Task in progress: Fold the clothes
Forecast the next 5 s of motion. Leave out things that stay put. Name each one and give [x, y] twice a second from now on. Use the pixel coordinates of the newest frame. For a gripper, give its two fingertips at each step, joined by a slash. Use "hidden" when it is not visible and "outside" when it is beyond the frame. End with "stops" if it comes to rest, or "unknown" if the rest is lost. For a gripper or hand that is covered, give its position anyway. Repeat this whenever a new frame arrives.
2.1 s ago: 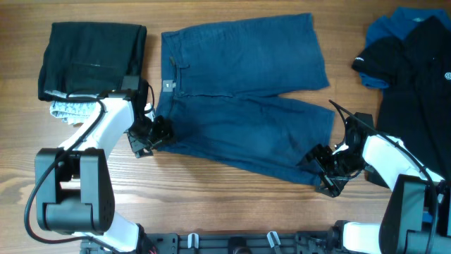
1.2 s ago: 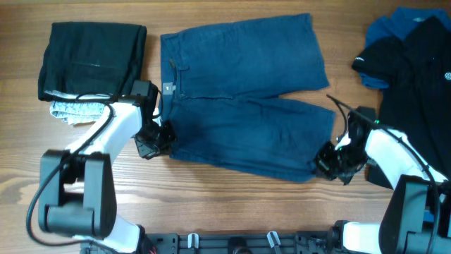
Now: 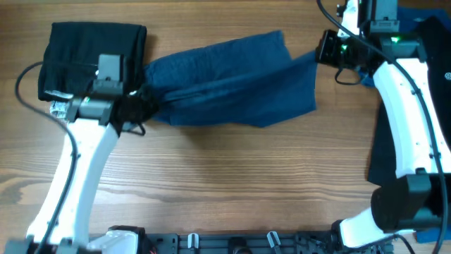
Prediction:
blue denim shorts: [234, 83] [229, 82] [225, 82] [224, 82] [224, 82] [224, 82] [224, 82] [228, 83] [241, 86] [262, 89] [261, 89]
robot's left gripper: [148, 107]/[148, 107] [147, 77]/[147, 77] [157, 94]/[158, 94] [136, 56]/[164, 43] [156, 74]/[156, 73] [173, 77]/[173, 77] [171, 73]/[171, 73] [162, 62]/[163, 62] [162, 66]/[163, 65] [197, 78]/[197, 78] [195, 70]/[195, 70]
robot's right gripper: [316, 49]/[316, 49] [289, 40]/[290, 40] [279, 53]/[279, 54] [266, 35]/[288, 37] [288, 55]/[288, 55] [255, 66]/[255, 66] [245, 35]/[249, 35] [280, 82]/[280, 82] [322, 102]/[322, 102] stops

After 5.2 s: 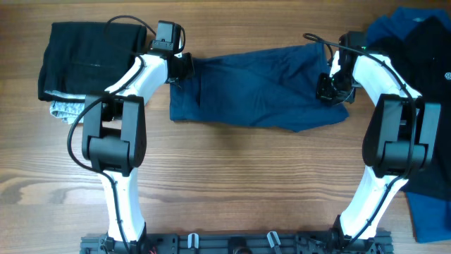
robot's left gripper: [186, 72]/[186, 72] [194, 42]/[194, 42] [208, 67]/[208, 67] [200, 52]/[200, 52] [181, 73]/[181, 73] [180, 44]/[180, 44] [187, 64]/[187, 64] [174, 53]/[174, 53] [223, 71]/[223, 71] [219, 85]/[219, 85] [174, 93]/[187, 90]
robot's right gripper: [322, 100]/[323, 101] [322, 100]/[322, 100] [322, 97]/[322, 97] [292, 65]/[292, 65] [265, 95]/[265, 95] [288, 64]/[289, 64] [296, 59]/[296, 59] [296, 49]/[308, 48] [277, 97]/[277, 97] [285, 121]/[286, 121] [284, 120]/[288, 122]

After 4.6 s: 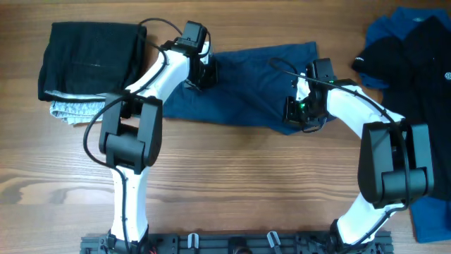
robot's left gripper: [214, 82]/[214, 82] [162, 95]/[179, 90] [163, 68]/[176, 67] [171, 69]/[176, 69] [166, 71]/[166, 71] [157, 58]/[162, 57] [188, 55]/[192, 55] [185, 64]/[188, 64] [167, 38]/[171, 37] [185, 92]/[185, 92] [183, 110]/[183, 110]
robot's right gripper: [285, 121]/[286, 121] [284, 120]/[289, 122] [283, 119]/[289, 121] [282, 118]/[290, 120] [283, 118]/[290, 120] [292, 103]/[301, 104] [300, 58]/[303, 58] [305, 59]/[312, 59] [310, 26]/[312, 26] [257, 72]/[257, 72] [265, 60]/[265, 60]

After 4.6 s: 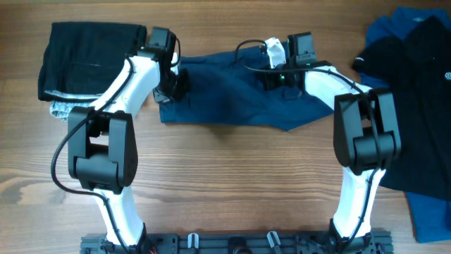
blue denim shorts: [249, 86] [249, 86] [249, 87] [249, 87] [249, 87] [252, 107] stops
robot's left gripper: [185, 98]/[185, 98] [181, 112]/[181, 112] [181, 112]/[181, 112] [180, 111]/[181, 111] [179, 84]/[183, 82] [177, 88]/[182, 86] [184, 110]/[188, 109] stops
robot's right gripper: [257, 76]/[257, 76] [266, 55]/[267, 55] [248, 52]/[259, 40] [276, 53]/[277, 53] [274, 104]/[275, 104] [274, 130]/[274, 130] [259, 64]/[273, 54] [238, 65]/[244, 54] [231, 79]/[236, 69] [231, 74]/[235, 68] [234, 63]/[234, 62]

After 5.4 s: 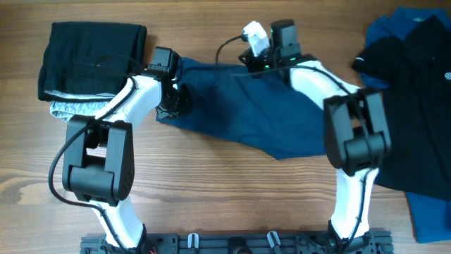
blue denim shorts: [252, 107] [252, 107] [252, 107] [252, 107] [252, 107] [252, 107] [252, 107] [251, 105] [246, 98] [243, 92] [239, 89]
robot's left gripper: [183, 112]/[189, 109] [183, 112]/[190, 109] [182, 112]/[190, 109] [183, 112]/[189, 109] [153, 86]/[179, 85] [165, 93]/[187, 93] [177, 95]/[177, 95] [175, 86]/[176, 86] [188, 70]/[189, 70] [190, 54]/[190, 54] [190, 56]/[190, 56]
robot's right gripper: [241, 57]/[245, 54] [256, 78]/[263, 69] [265, 66]/[265, 66] [303, 75]/[306, 74] [309, 90]/[318, 91] [280, 91]/[286, 92] [258, 106]/[260, 107] [253, 111]/[255, 111] [246, 112]/[246, 112] [233, 131]/[233, 131] [237, 105]/[238, 105]

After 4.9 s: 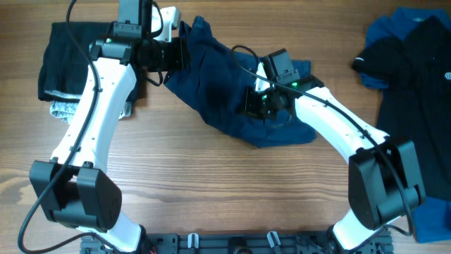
blue denim shorts: [240, 89] [239, 89] [239, 89] [238, 89] [238, 89] [238, 89] [239, 89] [254, 92] [263, 94] [269, 95] [274, 97]
robot's left gripper: [190, 56]/[190, 56] [190, 57]/[190, 57] [190, 57]/[190, 57] [190, 56]/[190, 56] [190, 56]/[190, 56] [189, 57]/[189, 57] [188, 58]/[188, 58] [219, 53]/[219, 53] [263, 65]/[264, 65] [284, 69]/[284, 69] [289, 73]/[289, 73]
robot's right gripper: [237, 111]/[237, 112] [227, 118]/[227, 118] [237, 89]/[237, 89] [229, 97]/[230, 97] [232, 72]/[232, 72] [232, 69]/[233, 70] [247, 56]/[249, 56] [324, 93]/[327, 95] [330, 100]/[334, 102] [329, 104]/[332, 106] [316, 116]/[316, 116]

